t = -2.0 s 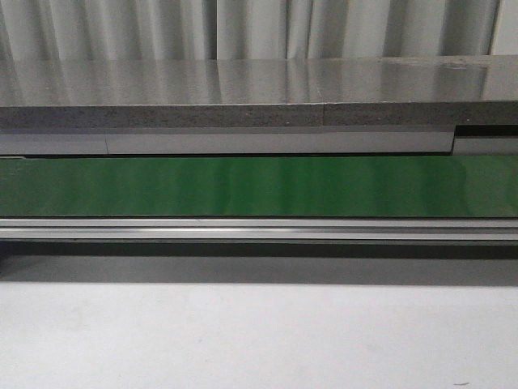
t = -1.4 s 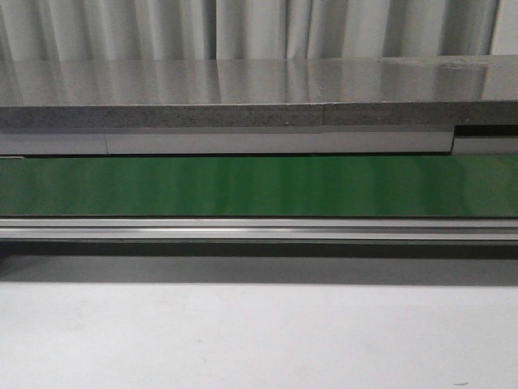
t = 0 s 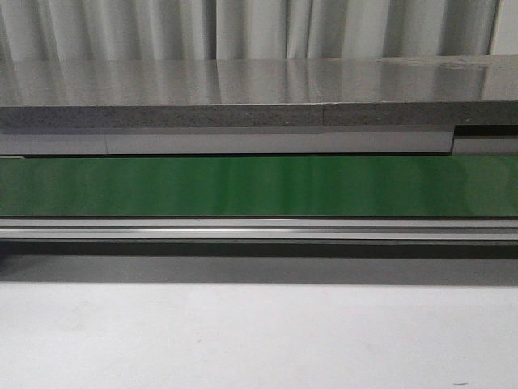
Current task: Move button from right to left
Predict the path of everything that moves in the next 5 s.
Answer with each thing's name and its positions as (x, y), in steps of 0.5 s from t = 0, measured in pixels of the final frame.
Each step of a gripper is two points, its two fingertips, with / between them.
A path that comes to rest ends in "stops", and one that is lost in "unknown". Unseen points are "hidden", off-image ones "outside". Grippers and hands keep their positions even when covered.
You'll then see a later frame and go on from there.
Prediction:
black push button with yellow cap: hidden hidden hidden hidden (516, 162) (506, 171) (474, 173) (439, 173) (400, 173) (361, 173) (324, 173)

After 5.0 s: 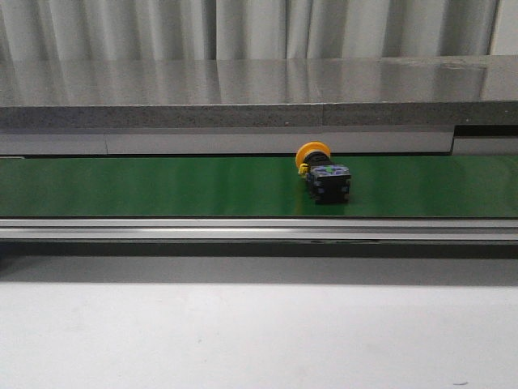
black push button with yellow cap: (324, 173) (288, 173) (251, 173) (215, 173) (179, 173) (143, 173) (105, 149) (66, 118) hidden hidden hidden
gripper: outside outside outside (0, 53)/(56, 56) (46, 108)/(112, 109) (92, 163)/(168, 163) (79, 158)/(140, 156) (52, 137)/(91, 135) outside outside outside

